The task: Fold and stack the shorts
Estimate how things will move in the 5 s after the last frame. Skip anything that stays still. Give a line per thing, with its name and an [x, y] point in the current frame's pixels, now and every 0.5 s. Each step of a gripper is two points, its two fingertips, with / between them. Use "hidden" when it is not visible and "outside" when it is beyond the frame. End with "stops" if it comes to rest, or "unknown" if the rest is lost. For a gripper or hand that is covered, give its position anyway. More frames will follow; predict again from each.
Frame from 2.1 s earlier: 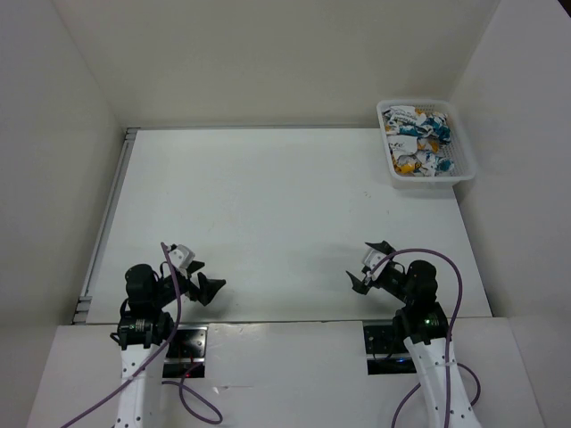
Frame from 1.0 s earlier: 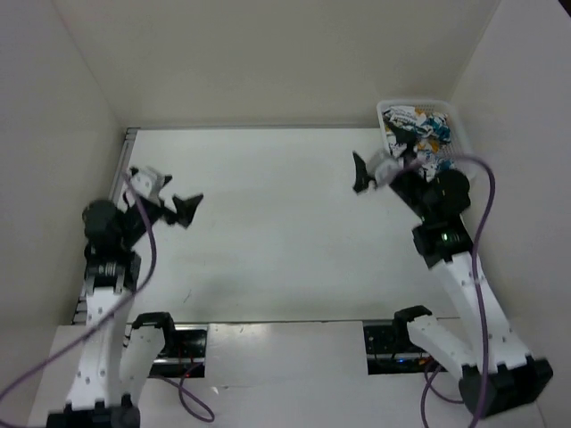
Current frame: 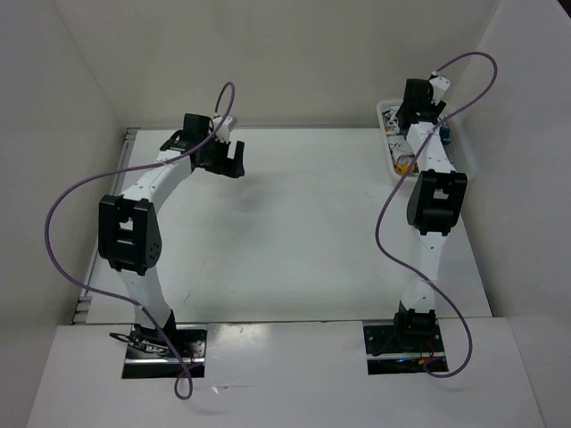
white, teal and yellow patterned shorts: [417, 141] [417, 141] [417, 141] [417, 141] [417, 141] [417, 141] [416, 141] [414, 138] [388, 120] [344, 92] [297, 123]
robot's left gripper: [221, 166]/[244, 173] [225, 171]/[248, 178] [227, 171]/[249, 178] [227, 171]/[250, 178] [228, 171]/[251, 178] [229, 171]/[251, 178] [230, 172]/[252, 179] [230, 170]/[252, 177] [226, 154]/[249, 162] [215, 149]/[240, 159] [146, 155]/[178, 157]
robot's right gripper: [409, 113]/[425, 123] [416, 115]/[433, 128] [420, 124]/[424, 126] [418, 126]/[418, 126] [407, 126]/[425, 136] [413, 131]/[425, 137] [411, 137]/[411, 137] [401, 104]/[401, 104] [395, 70]/[395, 70] outside [258, 4]/outside

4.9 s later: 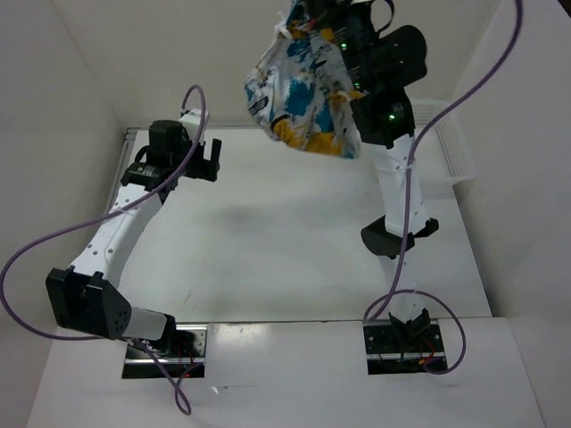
white, teal and yellow patterned shorts: [305, 91] [277, 203] [277, 205] [277, 205] [276, 205] [259, 208] [247, 210] [239, 212] [247, 225] stops
robot's left gripper: [187, 157]/[217, 165] [137, 171]/[170, 172] [116, 197]/[149, 193] [106, 207]/[140, 201] [112, 209]/[146, 204] [112, 209]/[146, 204] [119, 193]/[151, 190] [146, 184]/[173, 186] [158, 204]/[184, 203] [176, 229]/[199, 226] [196, 237]/[213, 235]
robot's right gripper: outside [245, 57]/[276, 54] [200, 188]/[219, 170] [205, 210]/[221, 194] [211, 215]/[221, 203] [210, 208]/[210, 208] [188, 116]/[188, 116] [235, 99]/[235, 99] [295, 217]/[319, 211] [277, 182]/[299, 177] [281, 182]/[299, 178]

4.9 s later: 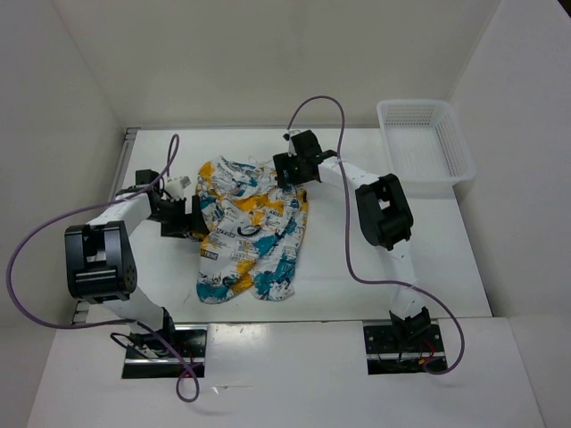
white, teal and yellow patterned shorts: [249, 227] [240, 209] [242, 188] [249, 180] [252, 179] [252, 180] [239, 150] [238, 155] [260, 212] [266, 226] [266, 226]
robot's left gripper: [188, 236]/[209, 232] [204, 234]/[204, 234] [181, 137]/[205, 140] [177, 188]/[198, 190] [182, 211]/[206, 213] [192, 213]/[203, 213] [187, 163]/[187, 163] [152, 143]/[152, 143] [163, 250]/[186, 252] [177, 253]/[199, 256] [204, 265]/[222, 272]
robot's right gripper: [279, 184]/[300, 179] [295, 184]/[295, 184] [297, 208]/[312, 202] [299, 190]/[314, 183] [300, 202]/[318, 194] [309, 207]/[316, 205] [303, 142]/[303, 142] [314, 125]/[314, 125] [333, 237]/[346, 217] [341, 234]/[348, 222] [344, 245]/[350, 234]

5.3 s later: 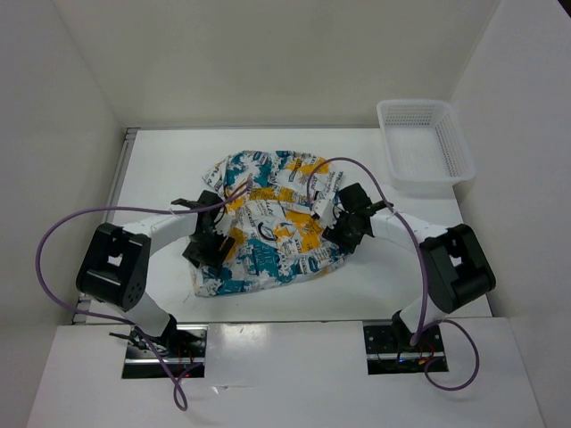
white, teal and yellow patterned shorts: [266, 226] [267, 225] [253, 154] [247, 125] [257, 190] [255, 183] [248, 95] [256, 138] [260, 186] [263, 216] [263, 224]
robot's left gripper: [200, 266]/[218, 274] [218, 267]/[220, 268] [188, 173]/[188, 173] [149, 100]/[149, 100] [180, 245]/[180, 245] [188, 257]/[188, 257] [143, 44]/[143, 44] [171, 121]/[171, 121] [188, 244]/[188, 244] [186, 274]/[190, 277] [175, 253]/[188, 259]
robot's right gripper: [342, 248]/[348, 235] [345, 246]/[348, 240] [325, 173]/[325, 173] [330, 69]/[330, 69] [336, 247]/[336, 247] [341, 246]/[341, 246] [334, 51]/[334, 51] [333, 148]/[333, 148] [343, 224]/[343, 224] [345, 252]/[346, 247] [351, 256]/[351, 240]

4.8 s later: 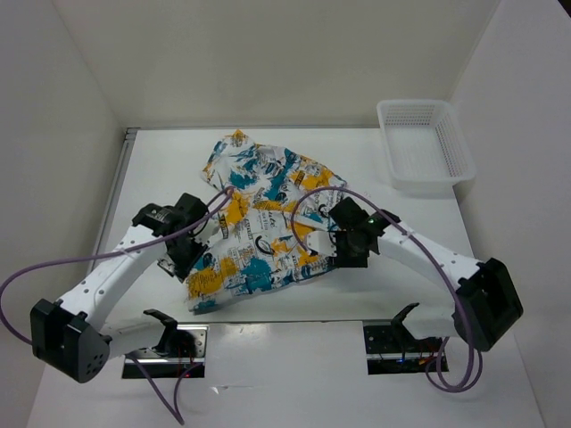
robot's left gripper: [174, 274]/[182, 279] [177, 210]/[194, 212] [198, 224]/[199, 224] [192, 216]/[198, 217] [195, 155]/[216, 159] [211, 177]/[217, 178] [194, 198]/[210, 201] [202, 141]/[219, 143] [217, 158]/[228, 160] [224, 156]/[224, 156] [226, 142]/[226, 142]
robot's right gripper: [353, 264]/[352, 248] [327, 238]/[327, 237] [338, 260]/[338, 260] [341, 268]/[341, 268] [316, 210]/[316, 208] [334, 181]/[336, 180] [332, 185]/[334, 185] [330, 180]/[332, 179] [328, 184]/[334, 180] [319, 186]/[334, 176] [327, 185]/[329, 183]

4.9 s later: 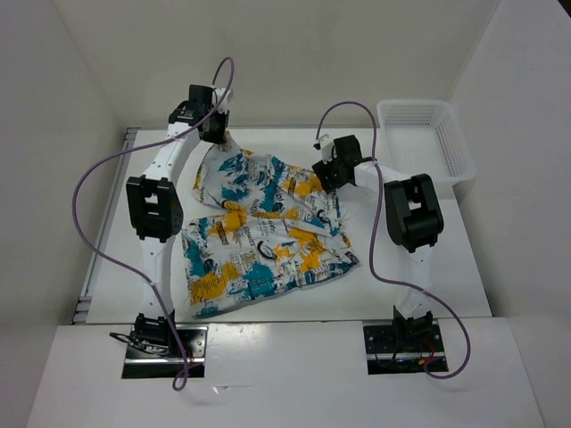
white, teal and yellow patterned shorts: [262, 230] [265, 221] [268, 229] [268, 248] [266, 251] [266, 251] [266, 251] [266, 251] [265, 251] [266, 251] [279, 259]
robot's left gripper: [225, 141]/[225, 141] [219, 125]/[219, 125] [216, 173]/[216, 173] [197, 217]/[198, 217] [192, 258]/[209, 265] [184, 263]/[200, 271] [190, 279]/[198, 283] [190, 274]/[196, 277] [191, 273]/[191, 273] [189, 243]/[189, 243] [205, 279]/[205, 279]
robot's right gripper: [323, 188]/[337, 179] [333, 167]/[333, 167] [344, 169]/[344, 169] [341, 214]/[341, 214] [340, 245]/[340, 245] [342, 248]/[342, 248] [340, 248]/[340, 248] [339, 248]/[339, 248] [338, 248]/[338, 248] [352, 226]/[352, 226] [366, 228]/[366, 228]

